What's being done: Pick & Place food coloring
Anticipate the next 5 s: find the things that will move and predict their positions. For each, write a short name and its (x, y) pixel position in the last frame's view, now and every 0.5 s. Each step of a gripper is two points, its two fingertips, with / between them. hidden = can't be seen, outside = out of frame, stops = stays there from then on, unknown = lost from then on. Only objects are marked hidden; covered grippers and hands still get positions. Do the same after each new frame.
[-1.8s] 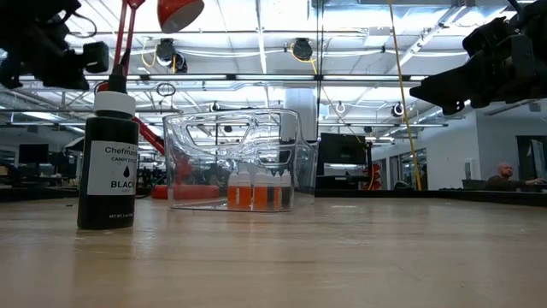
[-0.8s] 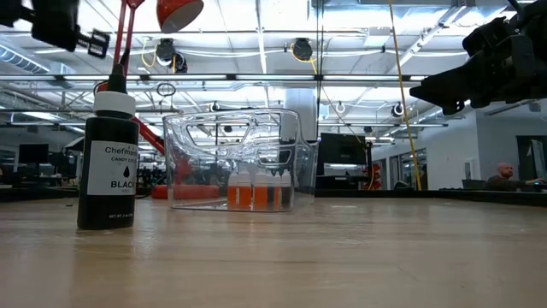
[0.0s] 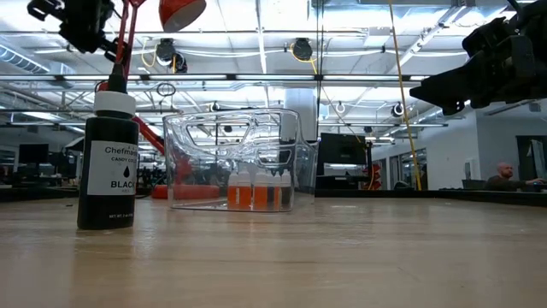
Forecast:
red desk lamp: (157, 98) (168, 98) (177, 98) (178, 97) stops
robot's left gripper: (79, 53)/(79, 53) (82, 77)/(82, 77) (104, 102)/(104, 102) (114, 124)/(115, 124) (116, 125)/(116, 125) (96, 108)/(96, 108) (107, 83)/(107, 83) (112, 98)/(112, 98) (111, 115)/(111, 115) (129, 139)/(129, 139) (133, 167)/(133, 167)

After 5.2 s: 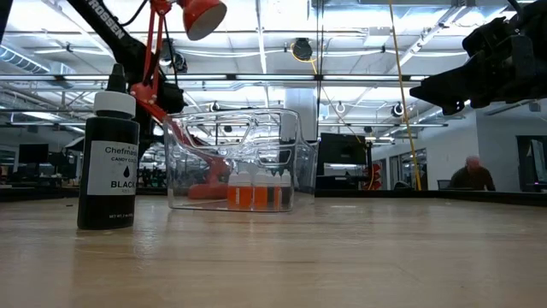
robot's left gripper: (130, 175)/(130, 175) (137, 176)/(137, 176) (129, 152)/(129, 152) (131, 140)/(131, 140) (109, 140)/(109, 140) (125, 135)/(125, 135) (172, 123)/(172, 123) (160, 128)/(160, 128) (139, 129)/(139, 129) (121, 135)/(122, 135) (127, 175)/(127, 175)

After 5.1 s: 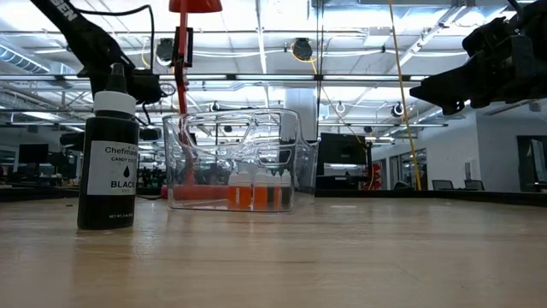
robot's left gripper: (124, 178)/(124, 178) (137, 176)/(152, 173) (137, 187)/(155, 188) (125, 183)/(143, 187) (119, 183)/(136, 187) (113, 187)/(130, 192) (111, 190)/(128, 196) (114, 191)/(124, 196) (115, 191)/(126, 196) (150, 203)/(162, 206) (141, 189)/(154, 191)

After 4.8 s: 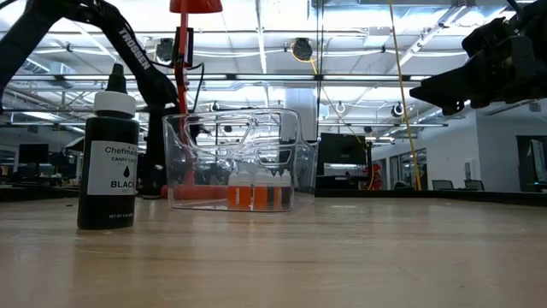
robot's left gripper: (150, 198)/(159, 200) (119, 187)/(137, 192) (120, 188)/(136, 193) (119, 189)/(134, 195) (118, 192)/(133, 198) (117, 193)/(124, 196) (119, 196)/(130, 199) (119, 197)/(128, 200) (119, 197)/(135, 201) (123, 197)/(138, 200) (120, 196)/(133, 200)

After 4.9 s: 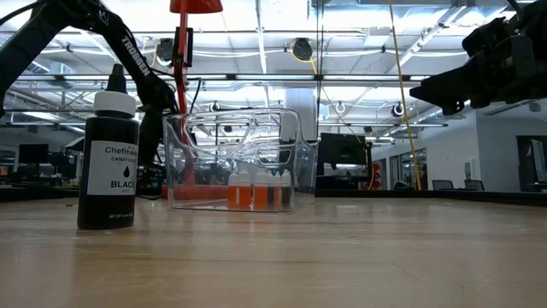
red desk lamp: (189, 92) (189, 92) (189, 92) (189, 92) (189, 92) (189, 92) (189, 90) (184, 83) (178, 75) stops
robot's left gripper: (120, 196)/(133, 200) (123, 200)/(136, 204) (123, 182)/(129, 186) (128, 192)/(129, 192) (138, 197)/(138, 198) (153, 195)/(153, 195) (171, 200)/(171, 200) (187, 199)/(187, 199) (197, 198)/(198, 198) (201, 181)/(205, 181) (201, 190)/(213, 190)

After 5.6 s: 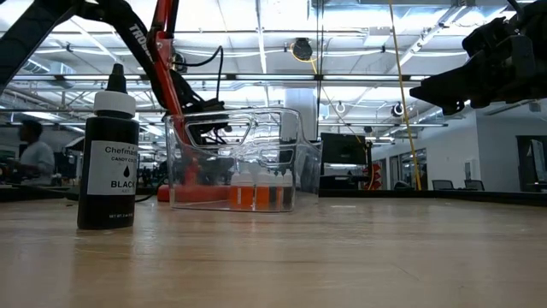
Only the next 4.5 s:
red desk lamp: (178, 75) (178, 75) (178, 75) (177, 75) (168, 70) (142, 78) (109, 97) (75, 116) (77, 116) (88, 112)
large black food coloring bottle: (109, 156) (109, 156) (109, 156) (109, 156) (109, 156) (109, 175) (108, 208) (107, 240) (115, 246) (126, 246)
clear plastic bin: (243, 160) (243, 160) (243, 160) (243, 160) (243, 160) (245, 160) (249, 160) (252, 159) (258, 159) (264, 159)
small food coloring bottle set: (262, 189) (262, 189) (262, 189) (262, 189) (262, 189) (264, 189) (267, 190) (270, 190) (276, 190) (282, 190)
robot's left gripper: (199, 196)/(211, 197) (193, 199)/(205, 200) (197, 199)/(203, 199) (195, 174)/(199, 174) (170, 84)/(174, 84) (154, 78)/(159, 77) (175, 86)/(179, 85) stops

